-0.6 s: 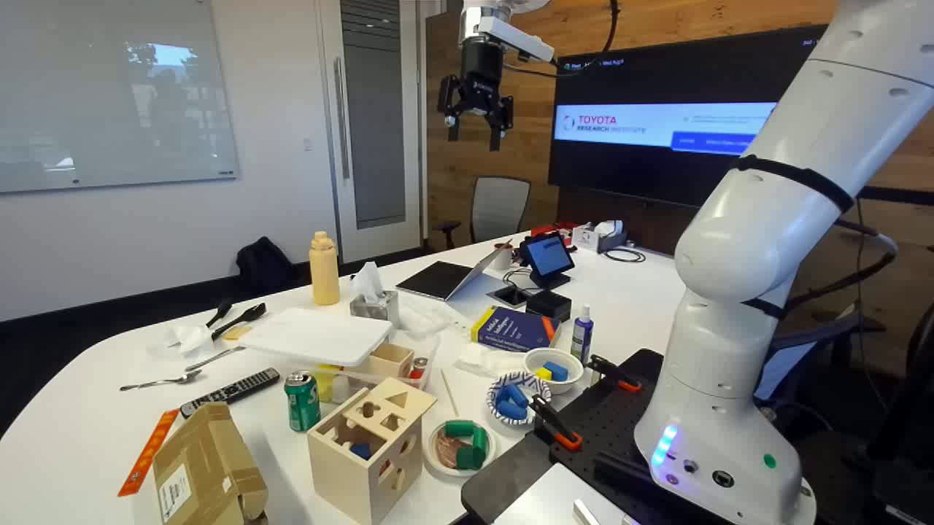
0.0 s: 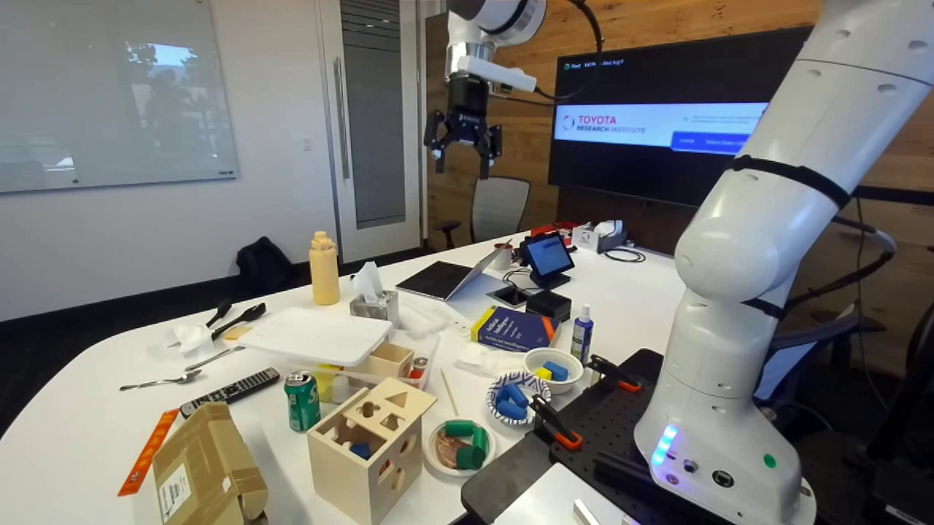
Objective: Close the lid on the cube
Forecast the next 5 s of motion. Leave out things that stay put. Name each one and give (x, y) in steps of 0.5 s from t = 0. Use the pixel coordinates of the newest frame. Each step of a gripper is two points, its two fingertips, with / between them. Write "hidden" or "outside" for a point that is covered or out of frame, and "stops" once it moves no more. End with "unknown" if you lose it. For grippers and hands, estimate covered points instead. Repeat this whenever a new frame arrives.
wooden lid with shape cutouts: (390, 407) (390, 407) (390, 407) (390, 407) (390, 407) (390, 407) (389, 407) (387, 409) (383, 412) (374, 419) (367, 424)
gripper: (480, 179)/(440, 173) (454, 262)/(413, 261) (462, 313)/(420, 314) (461, 346)/(420, 343) (456, 372)/(416, 367) (456, 383)/(416, 378) (450, 388)/(410, 383) (446, 386)/(406, 380) (442, 393)/(402, 389) (435, 397)/(394, 393) (432, 402)/(389, 400)

